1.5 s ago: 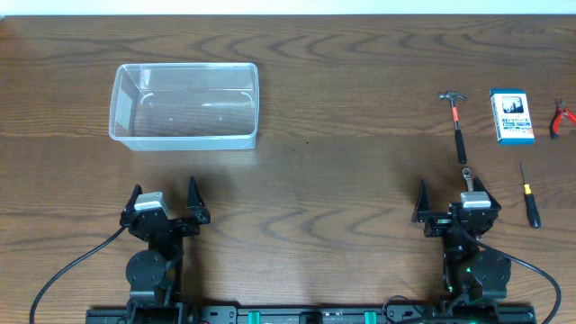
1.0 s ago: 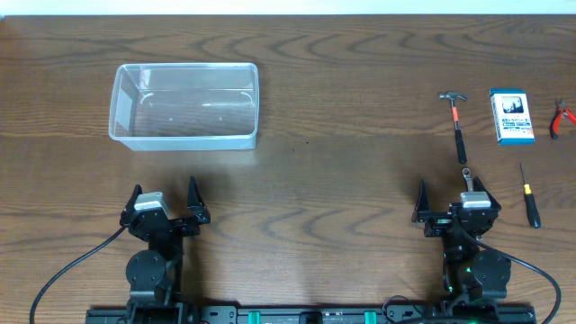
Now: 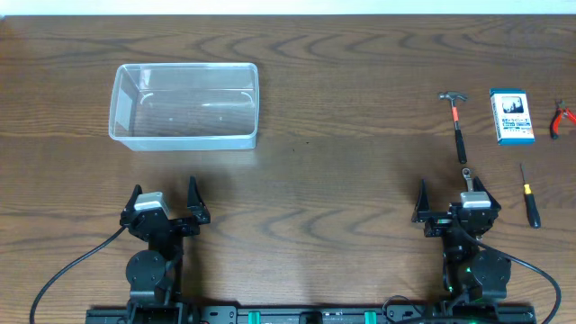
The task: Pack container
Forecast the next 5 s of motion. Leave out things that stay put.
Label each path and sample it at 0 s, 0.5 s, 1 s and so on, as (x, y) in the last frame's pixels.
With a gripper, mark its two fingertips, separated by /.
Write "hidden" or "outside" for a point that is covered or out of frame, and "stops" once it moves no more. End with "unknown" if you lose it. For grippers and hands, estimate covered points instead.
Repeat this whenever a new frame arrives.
robot's left gripper: (149, 180)/(197, 177) (149, 180)/(197, 177) (149, 180)/(197, 177) (149, 180)/(197, 177) (158, 179)/(206, 179) (172, 182)/(217, 186) (144, 157)/(199, 157) (85, 142)/(143, 129) (70, 137)/(128, 120) (72, 141)/(129, 125) (73, 146)/(130, 130)
robot's right gripper: (422, 180)/(472, 179) (422, 180)/(472, 179) (422, 180)/(472, 179) (422, 180)/(471, 179) (399, 189)/(445, 176) (410, 156)/(460, 142) (409, 143)/(456, 137) (366, 130)/(414, 127) (292, 124)/(338, 112) (260, 116)/(305, 103) (243, 100)/(290, 96)

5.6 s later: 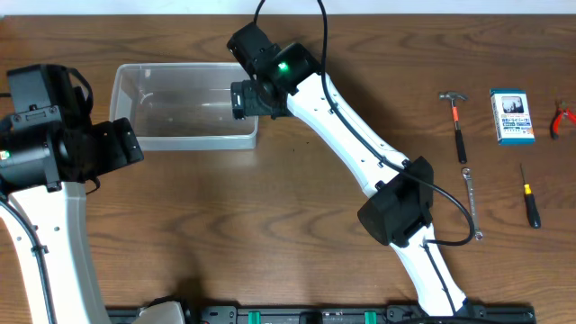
clear plastic container: (184, 106) (184, 106) (184, 106) (184, 106) (189, 106) (197, 108) (219, 108) (249, 106) (288, 103) (322, 112) (334, 139)
robot's right gripper: (241, 107)/(286, 106) (241, 104)/(286, 104) (246, 110)/(289, 110) (247, 114)/(290, 114) (258, 119)/(283, 119) (270, 121)/(274, 121) (284, 121)/(285, 121) (322, 125)/(322, 125) (360, 119)/(360, 119) (396, 128)/(397, 128) (411, 154)/(412, 153)

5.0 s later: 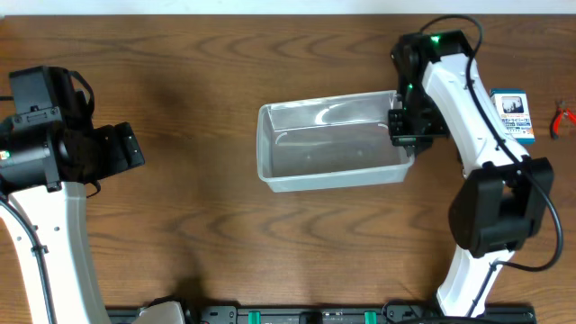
clear plastic container: (335, 141) (336, 141) (348, 138) stops
robot's right gripper: (412, 155)/(413, 155) (408, 160)/(410, 160) (424, 161)/(425, 161) (422, 159)/(425, 159) (419, 159)/(423, 159) (409, 159)/(429, 159) (396, 152)/(440, 153) (448, 101)/(500, 103) (471, 76)/(523, 75) (456, 98)/(499, 98) (449, 112)/(490, 110)

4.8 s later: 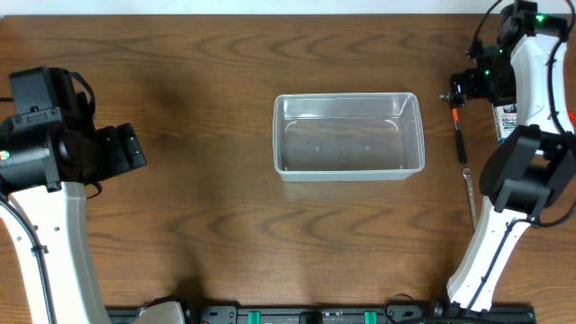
small hammer with orange and black handle: (456, 126) (456, 126) (456, 126) (456, 126) (456, 126) (456, 126) (457, 126) (459, 126) (461, 125) (441, 118) (406, 107)
robot's right gripper: (452, 106)/(494, 105) (448, 109)/(488, 108) (447, 107)/(486, 106) (442, 110)/(481, 111) (438, 115)/(476, 115) (438, 113)/(474, 114) (446, 112)/(467, 112) (452, 111)/(461, 111) (456, 110)/(458, 110) (469, 74)/(471, 74) (396, 42)/(397, 41)

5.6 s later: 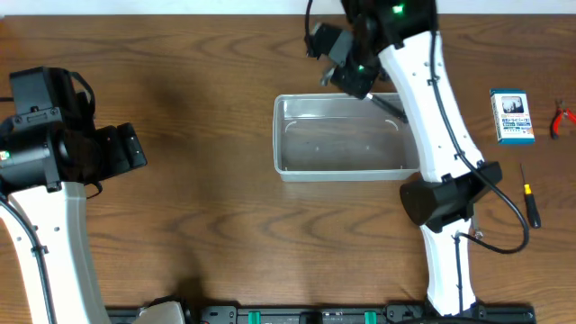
small hammer with orange and black handle: (364, 95) (360, 121) (356, 142) (354, 143) stops
robot's right gripper: (346, 87)/(347, 85) (339, 121)/(340, 118) (336, 121)/(337, 118) (325, 115)/(331, 95) (396, 90)/(440, 56) (485, 100)/(539, 94) (499, 108)/(550, 107) (482, 138)/(527, 139) (478, 165)/(530, 168) (474, 182)/(525, 184) (461, 182)/(505, 179)

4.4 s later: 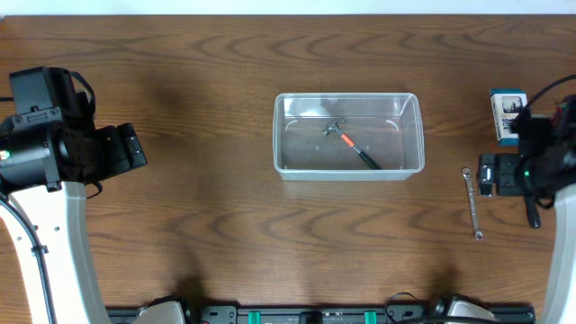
robot's right gripper: (478, 178)/(531, 181) (464, 183)/(509, 180) (454, 186)/(496, 184) (449, 194)/(489, 191) (448, 195)/(488, 192) (449, 193)/(489, 192) (447, 192)/(487, 193) (450, 192)/(483, 192) (459, 193)/(474, 194) (463, 193)/(471, 194) (464, 194)/(470, 194)

